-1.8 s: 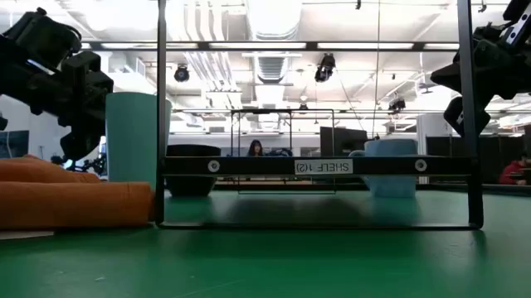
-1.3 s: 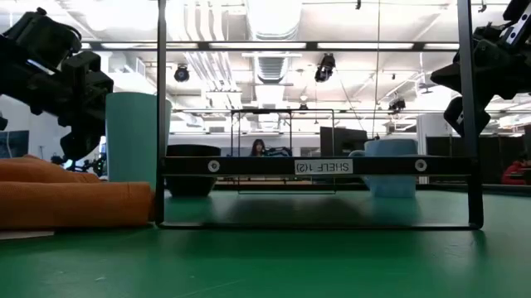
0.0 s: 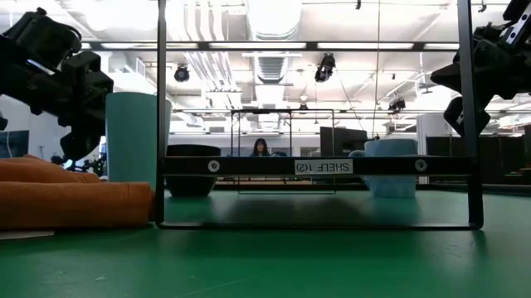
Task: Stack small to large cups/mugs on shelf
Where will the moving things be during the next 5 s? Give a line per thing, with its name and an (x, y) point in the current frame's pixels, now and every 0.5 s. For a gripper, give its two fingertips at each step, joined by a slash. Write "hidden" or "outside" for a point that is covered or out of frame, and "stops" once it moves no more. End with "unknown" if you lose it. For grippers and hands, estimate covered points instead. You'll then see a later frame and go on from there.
robot's left gripper: (130, 138)/(130, 137) (130, 138)/(130, 137) (130, 138)/(130, 137) (130, 138)/(130, 137) (130, 138)/(130, 137) (130, 138)/(130, 137) (134, 133)/(134, 132) (137, 127)/(137, 127) (136, 127)/(137, 126) (136, 131)/(136, 130) (136, 133)/(136, 132)
robot's right gripper: (433, 79)/(433, 79) (416, 71)/(416, 71) (426, 15)/(426, 15) outside outside outside (465, 8)/(466, 10) outside outside outside outside

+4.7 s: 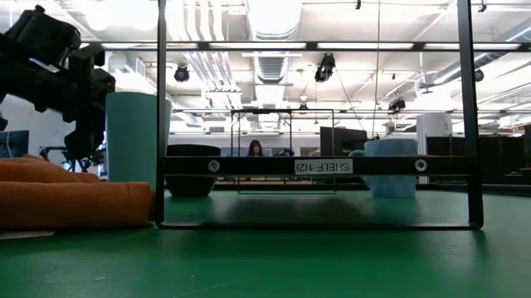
purple translucent tumbler: hidden hidden hidden (484, 89) (374, 93) (305, 100) (297, 113) (289, 123) stops
robot's left gripper: (136, 131)/(136, 130) (136, 133)/(136, 132) (138, 130)/(139, 129) (144, 121)/(144, 120) (146, 122)/(146, 121) (146, 122)/(146, 121) (152, 105)/(152, 104) (152, 106)/(153, 105) (155, 95)/(156, 94) (163, 80)/(163, 79) (133, 107)/(133, 106)
robot's right gripper: outside outside outside (475, 63)/(475, 63) (362, 61)/(362, 61) (306, 95)/(306, 95) (297, 105)/(297, 105) (298, 108)/(301, 109) (291, 103)/(299, 105) (299, 81)/(308, 85) (312, 44)/(320, 51)

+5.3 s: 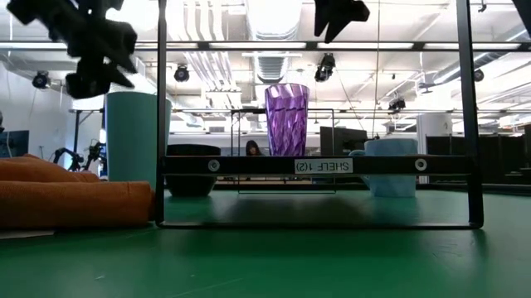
tall teal cup: (139, 150) (139, 150) (142, 149) (147, 149) (174, 121) (230, 55) (270, 84) (280, 101) (284, 106) (284, 119) (283, 124)
robot's left gripper: (134, 82)/(136, 71) (136, 75)/(141, 63) (130, 105)/(135, 96) (137, 132)/(143, 126) (161, 126)/(162, 125) (218, 58)/(218, 58) (256, 82)/(256, 82) (267, 96)/(267, 96) (272, 97)/(272, 97) (275, 99)/(278, 96) (283, 96)/(287, 93)
robot's right gripper: (319, 37)/(327, 44) (349, 43)/(357, 48) (388, 52)/(396, 56) (398, 53)/(407, 57) (396, 55)/(404, 58) (388, 57)/(396, 61) (386, 63)/(393, 66) (372, 63)/(380, 70) (331, 77)/(336, 84) (320, 84)/(325, 92) (325, 94)/(330, 101)

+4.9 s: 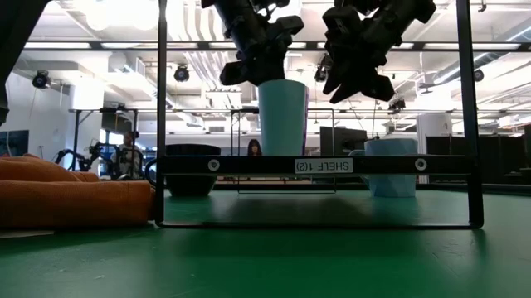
tall teal cup: (283, 124) (283, 125) (284, 125) (300, 125) (295, 125) stops
light blue faceted mug: (388, 168) (388, 168) (388, 168) (388, 168) (388, 168) (388, 168) (388, 168) (388, 168) (392, 154) (399, 130) (391, 66)
robot's left gripper: (280, 98)/(284, 95) (261, 97)/(265, 94) (238, 106)/(242, 104) (262, 112)/(266, 108) (258, 110)/(262, 107) (247, 109)/(251, 107) (219, 84)/(223, 81) (217, 91)/(221, 88) (210, 93)/(214, 91) (204, 101)/(208, 99) (202, 104)/(206, 102)
robot's right gripper: (325, 94)/(330, 101) (326, 94)/(330, 101) (326, 95)/(331, 102) (326, 95)/(331, 102) (320, 90)/(325, 98) (312, 83)/(317, 92) (368, 107)/(373, 111) (403, 130)/(412, 132) (397, 157)/(406, 159) (405, 157)/(406, 157) (401, 75)/(401, 76)

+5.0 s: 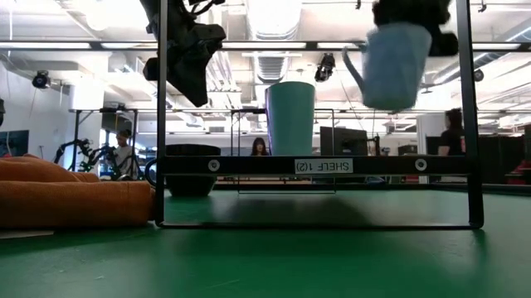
light blue faceted mug: (391, 66) (348, 74) (301, 102) (289, 109) (292, 117) stops
large glossy black mug: (188, 171) (188, 171) (188, 171) (188, 171) (188, 171) (188, 171) (188, 171) (188, 171) (188, 171) (185, 151) (175, 101)
robot's left gripper: (202, 104)/(206, 102) (201, 104)/(205, 102) (199, 104)/(203, 103) (188, 113)/(191, 112) (192, 113)/(195, 111) (186, 101)/(189, 99) (181, 108)/(184, 107) (178, 143)/(181, 142) (180, 153)/(183, 153) (182, 153)/(182, 153) (166, 96)/(166, 96)
robot's right gripper: (401, 75)/(401, 76) (360, 77)/(361, 78) (320, 101)/(322, 102) (309, 107)/(311, 109) (309, 108)/(314, 111) (306, 91)/(318, 99) (319, 32)/(332, 45) (341, 26)/(355, 38) (342, 30)/(355, 42) (346, 35)/(360, 46) (347, 48)/(359, 57)

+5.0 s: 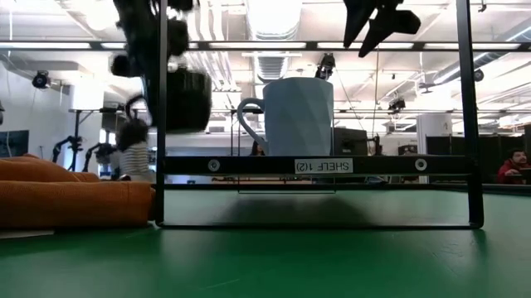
large glossy black mug: (175, 101) (176, 46) (191, 38) (242, 46) (288, 54) (302, 65) (305, 76) (316, 87) (309, 94) stops
robot's left gripper: (166, 96)/(166, 96) (174, 42)/(174, 42) (190, 27)/(190, 27) (230, 49)/(230, 49) (257, 70)/(257, 70) (268, 70)/(268, 70) (273, 79)/(273, 79) (279, 79)/(285, 72) (263, 81)/(268, 74) (250, 27)/(255, 20) (210, 74)/(215, 68)
robot's right gripper: (347, 48)/(359, 57) (348, 60)/(360, 66) (348, 59)/(360, 65) (366, 30)/(377, 39) (380, 22)/(391, 32) (386, 40)/(398, 48) (383, 37)/(395, 46) (382, 36)/(394, 45) (383, 40)/(396, 49) (396, 25)/(406, 40) (387, 68)/(389, 71)

